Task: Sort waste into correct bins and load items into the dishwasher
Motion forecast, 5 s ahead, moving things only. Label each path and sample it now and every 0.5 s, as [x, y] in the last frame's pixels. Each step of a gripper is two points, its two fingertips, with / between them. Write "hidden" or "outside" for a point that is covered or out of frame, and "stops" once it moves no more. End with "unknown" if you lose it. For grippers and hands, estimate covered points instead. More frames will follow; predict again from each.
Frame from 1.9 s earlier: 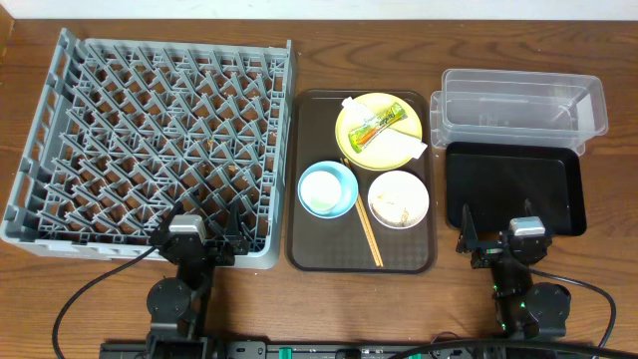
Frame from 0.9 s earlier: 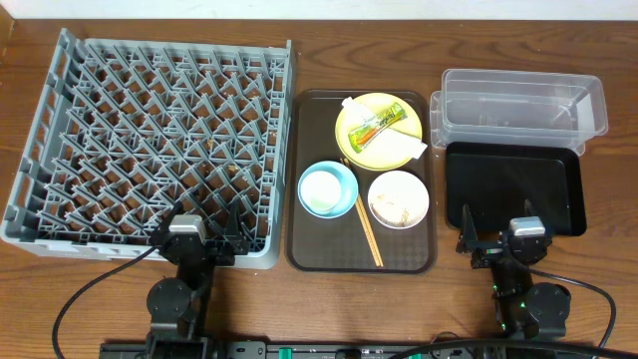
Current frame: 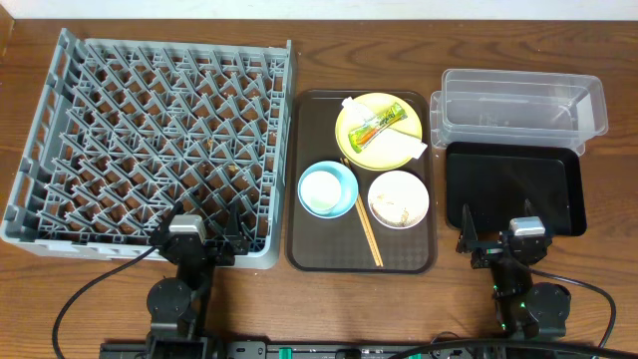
green and yellow snack wrapper: [377, 127] [377, 127] [377, 127] [377, 127] [377, 127] [377, 127] [377, 128] [377, 131] [386, 132] [432, 125] [478, 118]
robot's left gripper: [182, 203]/[236, 205] [183, 203]/[235, 204] [189, 215]/[238, 212] [180, 208]/[233, 203] stops
robot's right gripper: [467, 206]/[523, 202] [467, 206]/[523, 202] [468, 207]/[522, 205] [471, 188]/[526, 187] [459, 141]/[514, 136] [431, 112]/[483, 101] [376, 97]/[422, 88] [368, 122]/[408, 123] [383, 129]/[385, 129] [402, 98]/[402, 98] [517, 85]/[520, 87]

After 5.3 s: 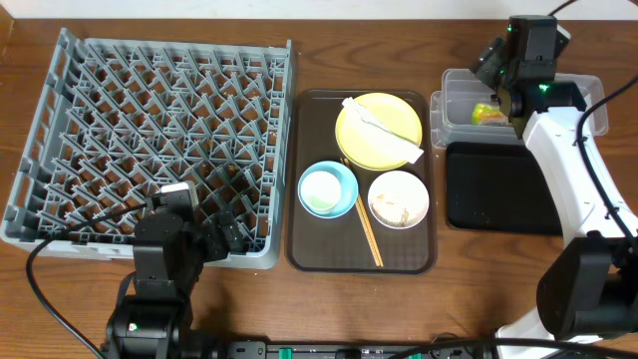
white paper napkin: [384, 133] [384, 133] [384, 133] [397, 114] [428, 86] [501, 101] [510, 111] [496, 119] stops
robot's right gripper: [487, 54]/[518, 77] [375, 98]/[409, 88] [372, 135]/[392, 126] [386, 135]/[386, 135] [458, 84]/[458, 84] [509, 86]/[521, 103] [493, 92]/[498, 96] [474, 100]/[483, 103] [405, 176]/[418, 174] [369, 208]/[382, 204] [372, 210]/[379, 208]

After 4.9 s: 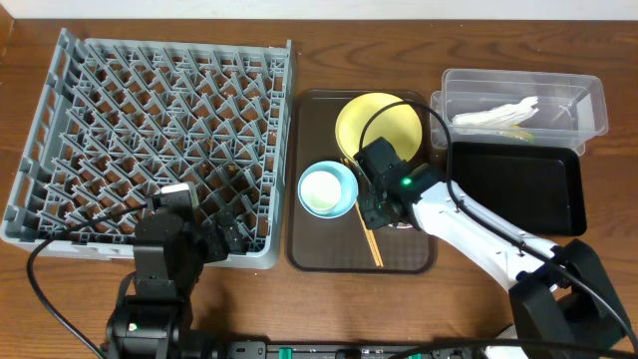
pale pink bowl: [399, 199] [425, 191] [451, 182] [477, 174] [489, 179] [501, 184] [507, 174] [517, 158] [521, 154] [525, 150] [513, 146]
rice food scraps: hidden hidden hidden [477, 182] [492, 193] [506, 204] [509, 206] [507, 203] stops
robot's right gripper: [373, 210]/[381, 208] [374, 213]/[374, 213] [382, 189]/[382, 189] [452, 160]/[452, 160] [480, 165]/[480, 165] [504, 169]/[504, 169] [520, 153]/[520, 153] [530, 140]/[530, 140] [532, 145]/[532, 145] stops

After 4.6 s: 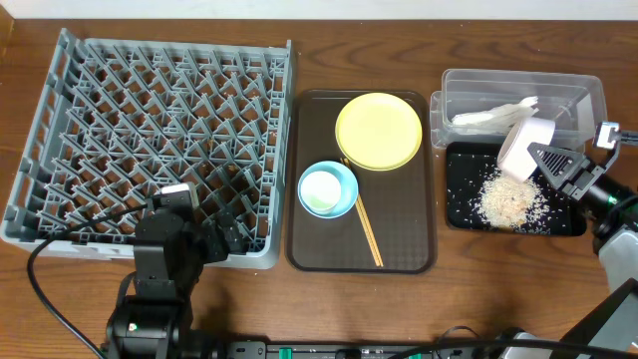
pale pink bowl: [525, 149] [510, 146] [495, 143] [480, 141] [428, 117] [408, 110] hidden hidden [373, 131] stops
white cup: [321, 190] [321, 190] [321, 190] [321, 190] [321, 190] [321, 190] [321, 190] [321, 190] [321, 190] [329, 181] [342, 140]
robot's left gripper: [179, 214]/[232, 210] [179, 215]/[232, 210] [180, 215]/[232, 210] [179, 215]/[232, 210] [179, 215]/[232, 210] [179, 215]/[232, 210] [179, 215]/[232, 210] [179, 215]/[232, 210] [180, 215]/[232, 210] [180, 216]/[232, 211] [205, 163]/[251, 165]
robot's right gripper: [531, 146]/[531, 146] [531, 146]/[531, 146] [529, 152]/[529, 152] [489, 134]/[489, 134] [425, 102]/[425, 102] [375, 94]/[375, 94] [347, 139]/[347, 139] [343, 146]/[356, 139] [330, 173]/[348, 163] [338, 184]/[338, 184] [364, 127]/[364, 127]

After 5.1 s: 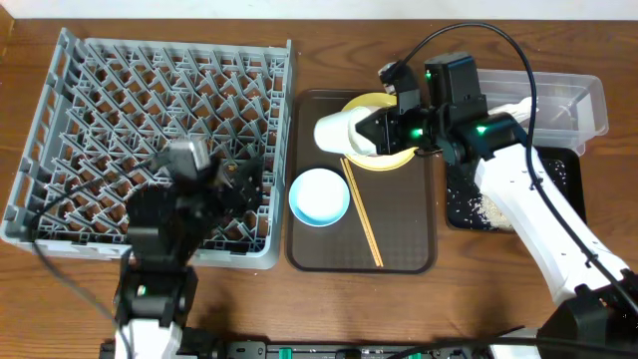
white cup: [345, 132] [328, 146] [326, 155] [322, 161] [322, 161] [323, 162] [322, 161] [319, 161] [289, 154] [234, 152] [198, 174]
robot's left gripper: [220, 152]/[262, 156] [290, 136]/[305, 150] [299, 146]/[308, 162] [304, 146]/[310, 161] [320, 155]/[325, 171] [320, 152]/[324, 171] [319, 153]/[323, 169] [319, 151]/[323, 170] [279, 149]/[294, 159] [219, 165]/[247, 161] [167, 191]/[202, 181]
robot's right gripper: [357, 127]/[357, 127] [336, 141]/[336, 141] [331, 149]/[331, 149] [325, 155]/[325, 155] [325, 155]/[325, 155] [325, 157]/[325, 157] [324, 159]/[324, 158] [326, 156]/[327, 155] [387, 128]/[391, 130] [415, 155]/[422, 155] [426, 157]/[434, 157]

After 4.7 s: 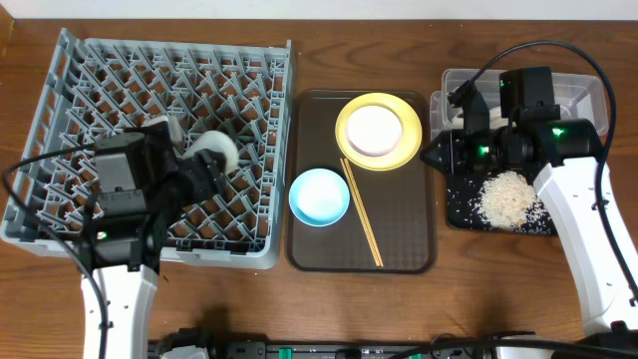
white cup: [212, 156] [188, 186] [188, 191] [188, 195] [188, 195] [188, 195] [188, 195] hidden [188, 195] stops
light blue bowl: [319, 197] [319, 197] [319, 197] [319, 197] [319, 197] hidden hidden hidden [245, 117] [218, 107] [200, 110]
robot's left gripper: [190, 165]/[223, 158] [165, 196]/[200, 186] [169, 205]/[212, 193] [172, 174]/[223, 163] [272, 161]/[319, 169] [325, 198]/[360, 217] [340, 214]/[342, 215] [341, 179]/[342, 179] [260, 111]/[261, 111] [223, 85]/[223, 85] [194, 102]/[194, 94]
robot's right gripper: [423, 155]/[430, 155] [427, 157]/[434, 157] [427, 158]/[435, 157] [410, 158]/[451, 155] [448, 155]/[499, 169] stops

